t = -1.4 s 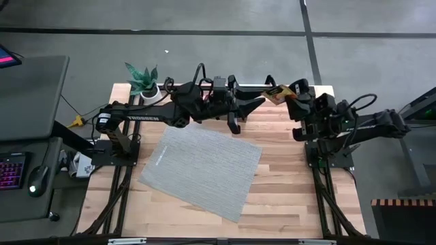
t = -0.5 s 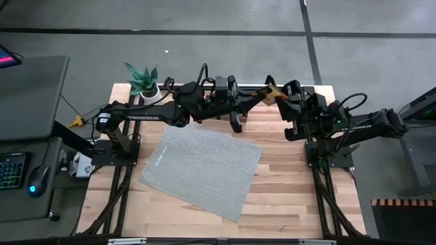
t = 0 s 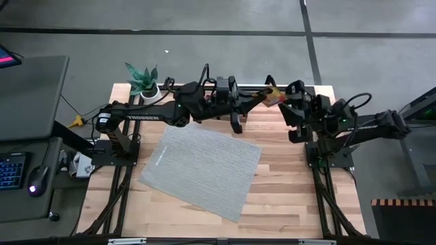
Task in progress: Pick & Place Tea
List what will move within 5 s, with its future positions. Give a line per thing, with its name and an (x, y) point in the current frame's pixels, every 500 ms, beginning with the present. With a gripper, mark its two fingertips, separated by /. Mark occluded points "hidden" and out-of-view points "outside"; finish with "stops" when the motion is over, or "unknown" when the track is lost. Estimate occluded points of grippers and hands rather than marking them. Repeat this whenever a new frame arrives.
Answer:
yellow tea packet: (271, 96) (262, 103) (253, 110) (248, 114) (247, 114) (247, 113) (248, 112) (253, 109) (259, 103) (253, 107) (241, 109)
robot's left gripper: (265, 94)/(265, 94) (265, 113)/(265, 113) (253, 114)/(253, 114) (246, 115)/(246, 115) (244, 117)/(244, 117) (245, 116)/(245, 116) (245, 116)/(245, 118) (224, 101)/(228, 111) (191, 99)/(196, 107) (180, 115)/(184, 121) (179, 117)/(183, 123)
robot's right gripper: (281, 103)/(281, 96) (281, 110)/(280, 99) (271, 122)/(270, 110) (252, 126)/(251, 115) (251, 120)/(250, 111) (250, 118)/(250, 114) (250, 113)/(250, 113) (256, 108)/(256, 108) (260, 101)/(260, 101) (255, 104)/(255, 104) (242, 108)/(242, 108)

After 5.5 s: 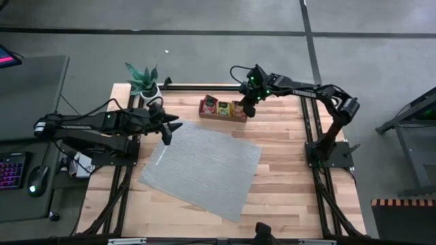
robot's left gripper: (179, 117)/(183, 123) (179, 117)/(183, 123) (179, 117)/(183, 123) (179, 117)/(183, 123) (170, 114)/(173, 120) (160, 117)/(162, 123) (163, 120)/(163, 126) (171, 125)/(170, 130) (169, 121)/(170, 125) (168, 118)/(170, 123) (167, 116)/(169, 121)
robot's right gripper: (239, 104)/(239, 104) (241, 106)/(241, 106) (239, 112)/(239, 112) (239, 113)/(239, 112) (239, 110)/(240, 106) (246, 90)/(246, 85) (255, 92)/(255, 89) (277, 101)/(276, 99) (287, 110)/(286, 108) (299, 116)/(298, 114) (286, 117)/(286, 117)

